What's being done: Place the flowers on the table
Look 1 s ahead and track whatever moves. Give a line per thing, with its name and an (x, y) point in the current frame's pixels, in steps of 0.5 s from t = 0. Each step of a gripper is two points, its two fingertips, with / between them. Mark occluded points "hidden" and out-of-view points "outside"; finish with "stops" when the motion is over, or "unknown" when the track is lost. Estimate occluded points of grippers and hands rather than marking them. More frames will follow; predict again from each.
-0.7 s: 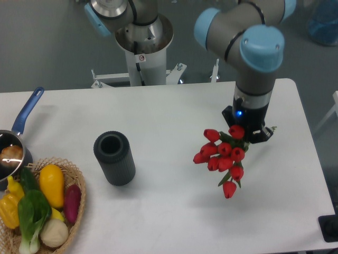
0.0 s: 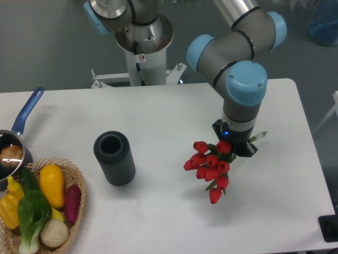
bunch of red tulips: (214, 165) (205, 173) (204, 175)
black robot gripper: (229, 150)/(234, 155) (216, 155)/(224, 162) (212, 154)/(226, 167)

